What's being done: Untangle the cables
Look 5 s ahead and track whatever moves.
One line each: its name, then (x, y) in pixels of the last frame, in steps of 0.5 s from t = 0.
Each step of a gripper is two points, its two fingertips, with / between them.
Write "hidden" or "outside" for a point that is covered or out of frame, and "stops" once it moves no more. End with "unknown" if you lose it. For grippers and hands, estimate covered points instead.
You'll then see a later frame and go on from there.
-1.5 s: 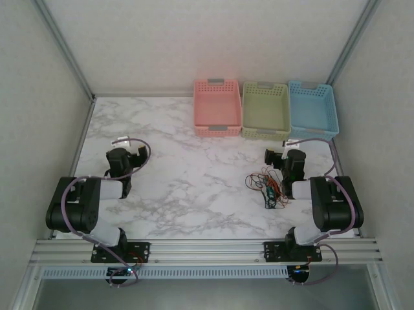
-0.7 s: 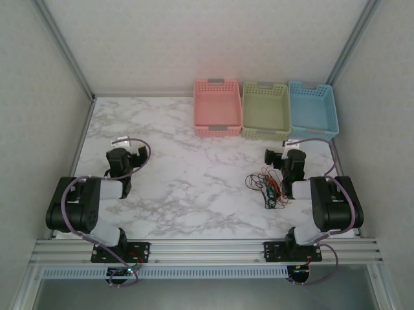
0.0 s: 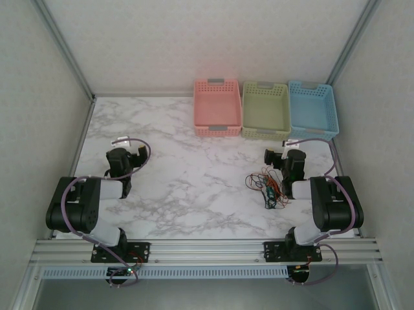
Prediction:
pink basket: (217, 107) (217, 107) (217, 107) (217, 107) (217, 107) (203, 109) (188, 110) (177, 110) (171, 111) stops
green basket: (266, 110) (266, 110) (266, 110) (266, 110) (265, 110) (251, 110) (237, 111) (225, 112) (219, 112) stops
blue basket: (312, 110) (312, 110) (312, 110) (312, 110) (312, 110) (298, 110) (283, 109) (272, 110) (266, 110) stops
robot's right gripper: (270, 149)/(291, 151) (277, 135)/(300, 139) (286, 111)/(305, 119) (286, 107)/(301, 112) (287, 112)/(289, 112) (277, 111)/(279, 111) (258, 111)/(259, 111) (246, 112)/(247, 112) (239, 113)/(240, 113) (229, 111)/(242, 112) (255, 119)/(273, 121)

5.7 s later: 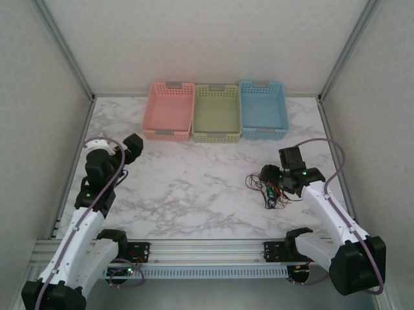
black cable: (264, 184) (242, 182) (218, 180) (211, 178) (206, 177) (204, 176) (206, 176) (206, 175) (205, 172) (196, 161) (191, 167)
black cable: (268, 191) (247, 189) (220, 188) (211, 187) (207, 186) (203, 184) (205, 184) (205, 184) (204, 180) (196, 169) (191, 176)
black cable: (270, 190) (249, 189) (223, 188) (215, 187) (210, 185) (207, 184) (209, 185) (209, 185) (208, 183) (200, 175) (195, 181)
orange cable: (272, 185) (251, 185) (226, 185) (217, 184) (212, 183) (210, 181) (213, 181) (213, 181) (212, 178) (204, 166) (199, 173)
orange cable: (275, 192) (253, 191) (227, 191) (218, 191) (213, 189) (209, 189) (212, 190) (212, 190) (212, 187) (207, 176) (203, 183)
teal cable: (270, 192) (249, 191) (222, 188) (213, 187) (209, 186) (205, 185) (207, 185) (207, 185) (205, 181) (194, 169) (189, 176)
robot's left gripper: (119, 144)/(134, 132) (144, 168)/(159, 160) (146, 173)/(160, 166) (153, 177)/(167, 170) (168, 179)/(184, 173) (169, 173)/(186, 168) (192, 166)/(202, 163) (199, 169)/(204, 167) (200, 164)/(200, 164) (194, 149)/(194, 149) (189, 155)/(189, 155)
robot's right gripper: (264, 175)/(281, 182) (241, 185)/(255, 188) (183, 180)/(197, 179) (218, 175)/(232, 176) (206, 189)/(217, 189) (215, 177)/(229, 176) (226, 181)/(240, 181) (229, 181)/(243, 181) (229, 179)/(243, 179) (226, 170)/(234, 168) (217, 165)/(225, 163)

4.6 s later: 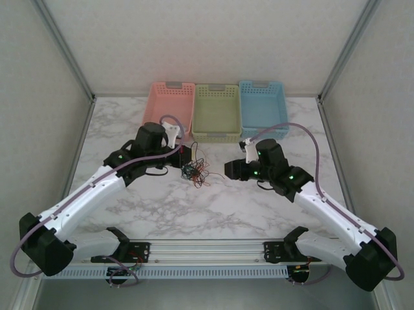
black cable: (194, 161) (190, 168) (182, 177) (181, 178) (180, 179) (179, 179) (168, 170) (152, 166) (112, 166) (110, 159) (146, 133)
black cable: (193, 170) (191, 177) (183, 187) (182, 189) (182, 189) (181, 188) (192, 167) (206, 163) (215, 171) (220, 169) (219, 169)
black cable: (197, 176) (195, 183) (187, 196) (186, 201) (186, 204) (185, 204) (187, 182) (199, 185) (207, 196) stops
orange cable: (201, 167) (198, 174) (192, 185) (192, 187) (191, 188) (192, 185) (211, 168) (238, 165) (249, 169) stops
orange cable: (205, 176) (202, 185) (197, 194) (197, 195) (197, 196) (195, 195) (200, 179) (213, 177) (225, 185) (230, 185) (230, 185)
teal cable: (191, 170) (188, 178) (183, 189) (182, 190) (182, 191) (182, 190) (193, 169) (208, 165) (217, 173) stops
robot's left gripper: (193, 150)/(193, 150) (188, 155)/(188, 155) (179, 166)/(179, 166) (177, 167)/(178, 167) (177, 167)/(177, 167) (177, 167)/(177, 167) (155, 161)/(155, 161) (116, 157)/(117, 157) (91, 158)/(91, 158) (83, 155)/(83, 155) (136, 118)/(137, 118)
robot's right gripper: (223, 167)/(231, 165) (216, 166)/(224, 164) (201, 164)/(209, 161) (191, 171)/(199, 167) (189, 172)/(198, 167) (193, 177)/(195, 176) (236, 146)/(236, 146) (274, 156)/(274, 156) (286, 159)/(286, 159) (287, 161)/(287, 161) (283, 161)/(283, 161)

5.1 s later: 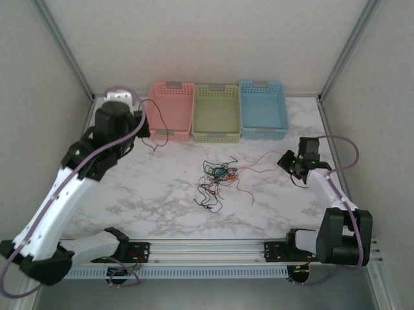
black cable: (154, 127) (152, 96) (160, 99) (167, 103) (176, 103) (183, 103) (181, 101) (178, 100) (175, 113) (162, 101) (171, 107)
robot's left gripper: (140, 109)/(140, 109) (139, 76)/(139, 76) (155, 76)/(155, 76) (164, 86)/(165, 86) (173, 80)/(173, 80) (181, 78)/(181, 78) (168, 59)/(168, 59) (164, 74)/(164, 74) (162, 107)/(173, 101) (142, 85)/(158, 77) (164, 101)/(174, 97)

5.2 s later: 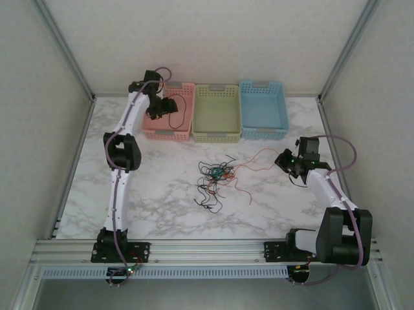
black cable: (177, 112) (180, 116) (180, 117) (180, 117) (179, 117) (168, 116) (169, 115) (173, 116) stops
robot's left gripper: (163, 113)/(175, 108) (156, 120)/(171, 117) (147, 100)/(161, 94) (183, 92)/(199, 95) (182, 102)/(193, 105) (178, 96)/(178, 96) (172, 92)/(184, 94) (167, 79)/(183, 78) (190, 102)/(204, 103) (188, 107)/(198, 108) (174, 104)/(184, 104)

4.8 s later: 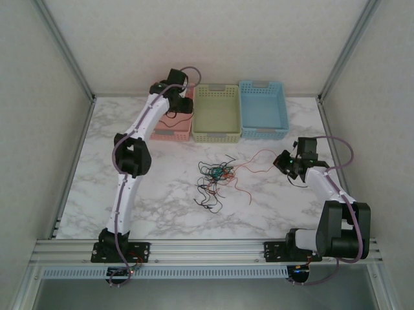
black cable: (216, 169) (216, 169) (216, 169) (216, 169) (218, 170) (206, 162) (160, 149) (155, 156) (150, 162) (150, 164) (151, 165)
black cable: (209, 194) (209, 194) (209, 194) (209, 194) (209, 194) (208, 191) (193, 174) (196, 176) (198, 178) (200, 181) (202, 185)
orange cable: (250, 165) (250, 165) (248, 160) (248, 160) (248, 160) (241, 159) (228, 158) (240, 159) (252, 161) (256, 141) (259, 115)
orange cable: (228, 184) (228, 184) (228, 184) (228, 184) (228, 184) (224, 181) (201, 170) (199, 174) (196, 178) (196, 181) (196, 185)
teal cable: (217, 172) (217, 172) (217, 172) (217, 172) (217, 172) (206, 165) (166, 154) (161, 162) (155, 170) (155, 172) (156, 174)
robot's left gripper: (179, 105)/(190, 105) (174, 105)/(184, 105) (186, 127)/(200, 127) (194, 165)/(207, 165) (202, 161)/(207, 161) (193, 154)/(193, 154) (137, 143)/(137, 143) (108, 147)/(108, 147) (122, 155)/(122, 155) (127, 159)/(128, 159) (128, 160)/(128, 160)
robot's right gripper: (276, 162)/(276, 162) (275, 162)/(275, 162) (267, 153)/(267, 153) (265, 153)/(265, 153) (265, 154)/(265, 154) (267, 155)/(267, 155) (283, 161)/(283, 161) (291, 164)/(291, 164) (282, 155)/(282, 155) (300, 74)/(300, 74) (294, 65)/(294, 65)

